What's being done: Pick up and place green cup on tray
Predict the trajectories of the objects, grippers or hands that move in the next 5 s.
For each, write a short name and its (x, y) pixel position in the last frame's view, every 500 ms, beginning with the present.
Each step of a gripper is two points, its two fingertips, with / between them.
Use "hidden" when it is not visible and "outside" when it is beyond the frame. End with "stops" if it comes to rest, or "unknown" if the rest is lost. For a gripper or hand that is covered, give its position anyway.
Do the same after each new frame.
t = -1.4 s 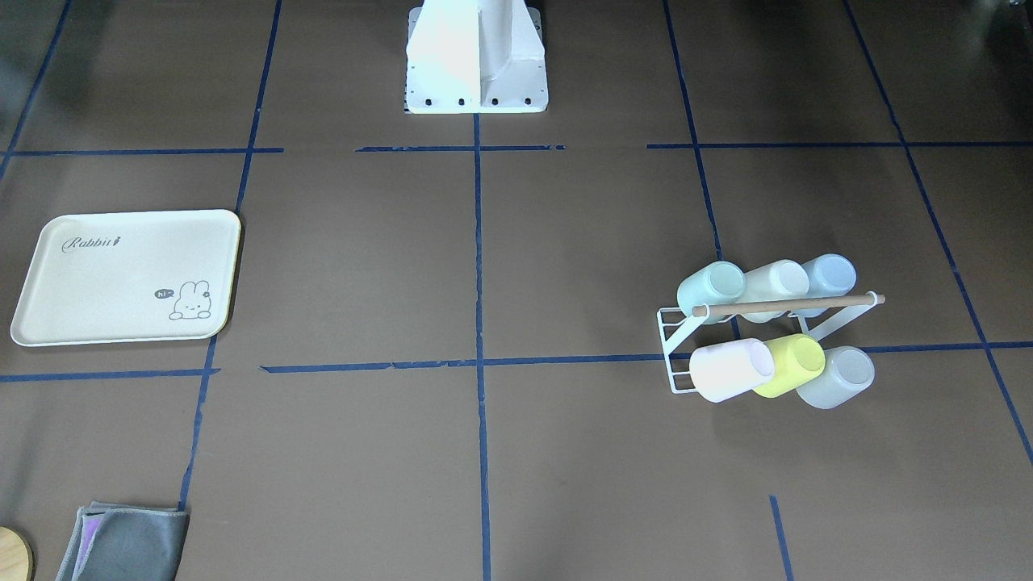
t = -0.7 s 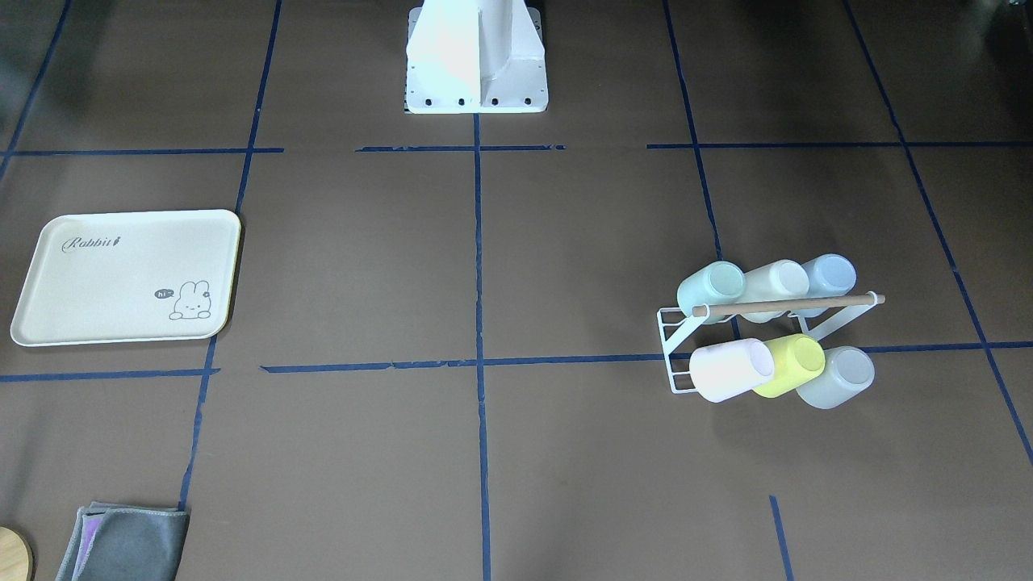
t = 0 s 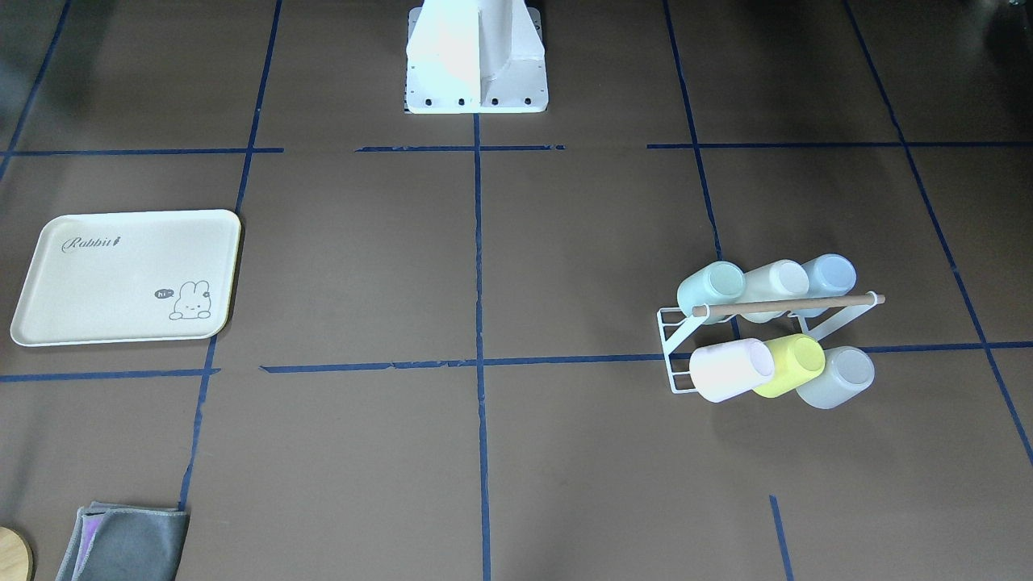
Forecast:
robot's right gripper: outside outside outside outside (13, 261)/outside (41, 272)/outside (61, 274)/(6, 273) (59, 274)/(10, 273) (55, 273)/(12, 272) (39, 275)/(35, 274) (45, 269)/(42, 269)

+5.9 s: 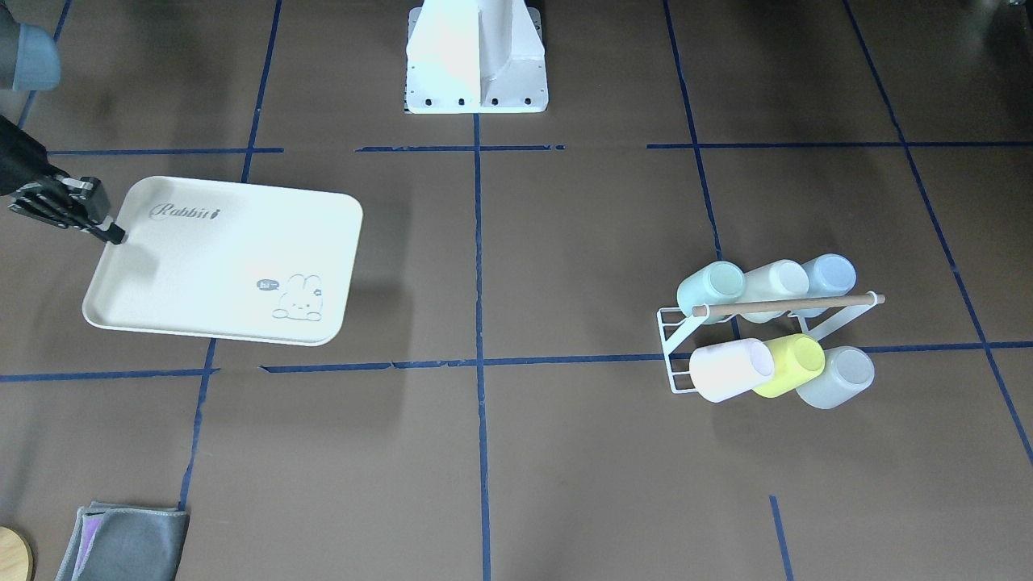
white rabbit tray: (224, 260) (384, 248) (443, 251) (479, 256) (479, 260) stops
robot's left gripper: outside outside outside outside outside outside outside outside/(958, 179) (931, 184)/(860, 164) (805, 186)/(780, 166) (727, 227)/(742, 199)
robot's right gripper: (123, 239)/(120, 240) (282, 230)/(279, 230) (378, 231)/(376, 232) (387, 239)/(384, 240) (394, 239)/(374, 243) (366, 250)/(318, 254) (279, 266)/(220, 265) (154, 276)/(79, 283) (81, 283)/(2, 293) stops

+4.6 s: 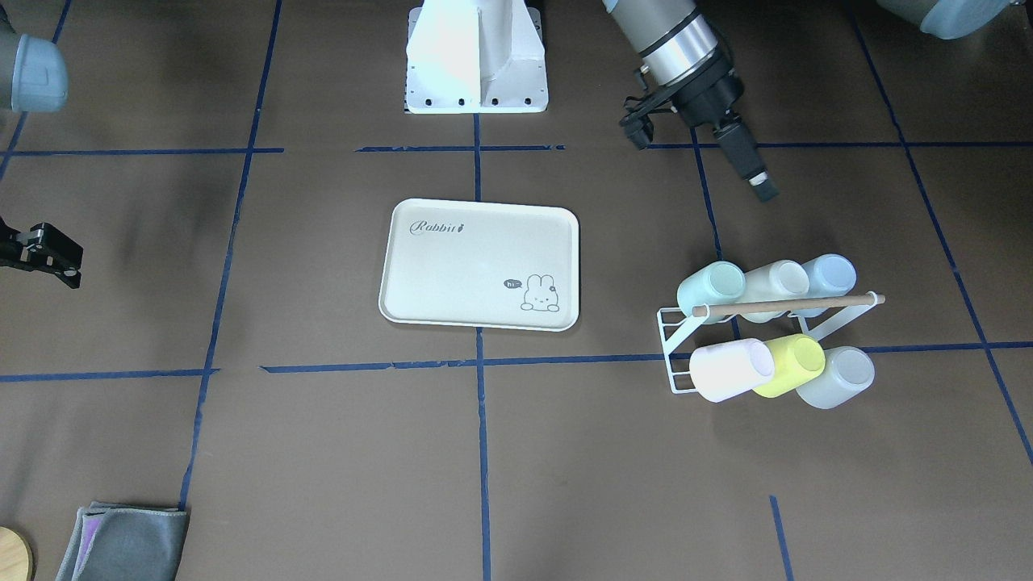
robot's left gripper: (777, 196)/(764, 175) (713, 235)/(732, 205) (691, 257)/(724, 223) (686, 279)/(723, 244) (687, 299)/(726, 264) (698, 308)/(735, 274) (702, 316)/(737, 283) (704, 319)/(736, 289) (707, 318)/(735, 293) stops

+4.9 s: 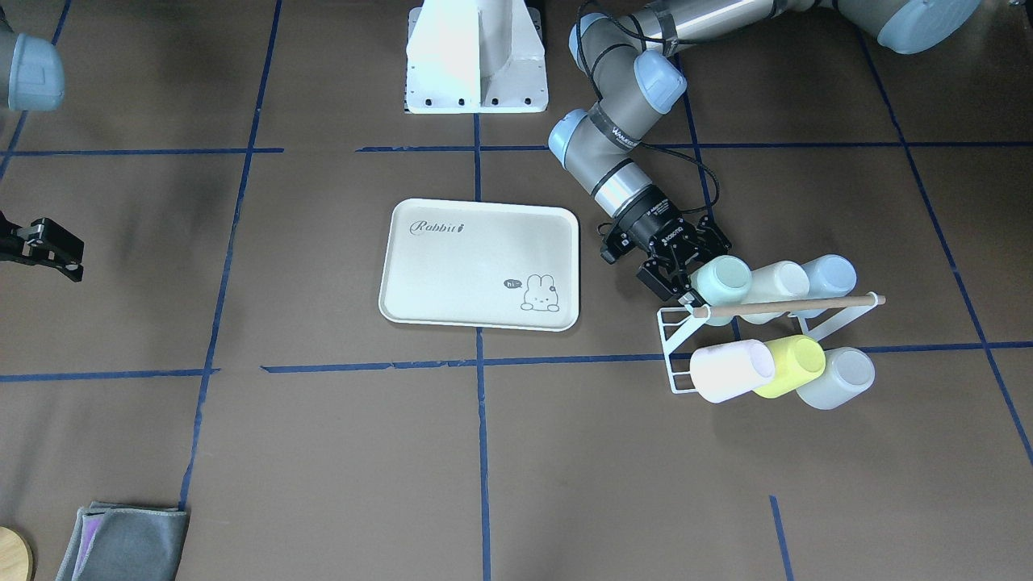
pale green cup: (718, 287) (720, 279) (721, 271) (735, 254) (754, 233) (772, 213) (756, 185) (726, 162) (661, 154) (606, 167) (559, 197)
robot's left gripper: (710, 314)/(738, 288) (712, 310)/(741, 285) (714, 299)/(743, 274) (715, 292)/(745, 267) (738, 277)/(767, 252) (765, 243)/(793, 221) (765, 199)/(780, 185) (731, 180)/(723, 170) (674, 168)/(640, 160) (614, 185)/(569, 173) (560, 221)/(513, 202)

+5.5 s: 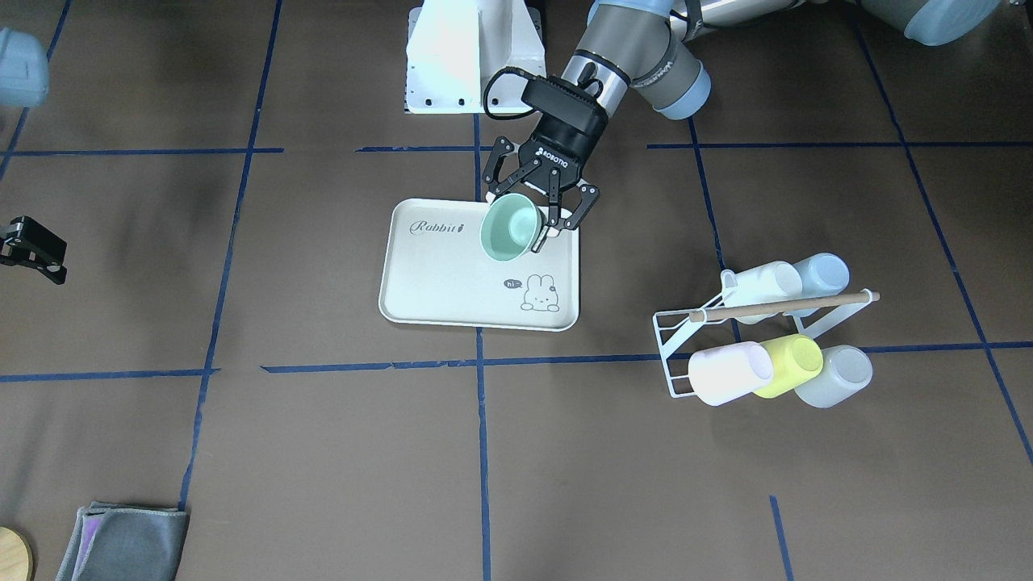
pale green cup: (515, 226) (508, 237) (501, 248) (494, 252) (487, 251) (480, 249) (481, 249) (481, 253) (474, 265) stops
robot's left gripper: (530, 252)/(487, 227) (518, 276)/(479, 249) (511, 283)/(475, 254) (502, 272)/(466, 245) (493, 274)/(457, 248) (490, 272)/(455, 247) (492, 272)/(457, 247) (496, 273)/(458, 246) (499, 272)/(456, 242) (497, 269)/(450, 235) (473, 230)/(421, 195)

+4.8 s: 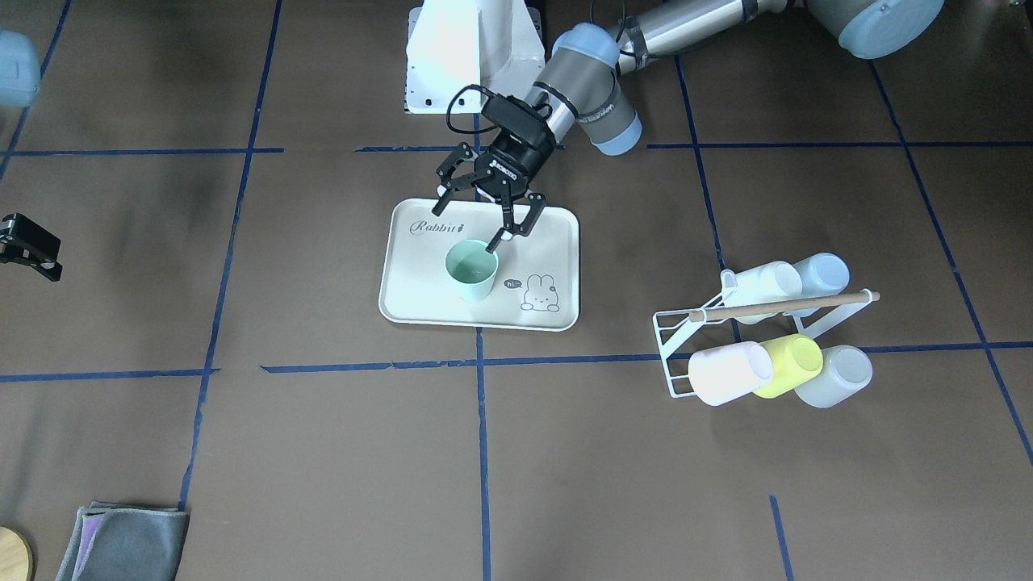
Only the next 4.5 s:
robot's left gripper: (484, 253)/(435, 218) (479, 210)/(423, 173) (592, 236)/(525, 193) (823, 271)/(745, 229) outside/(984, 233) outside outside outside outside outside
robot's right gripper: (56, 275)/outside (47, 274)/outside (21, 271)/outside outside outside outside outside outside outside outside

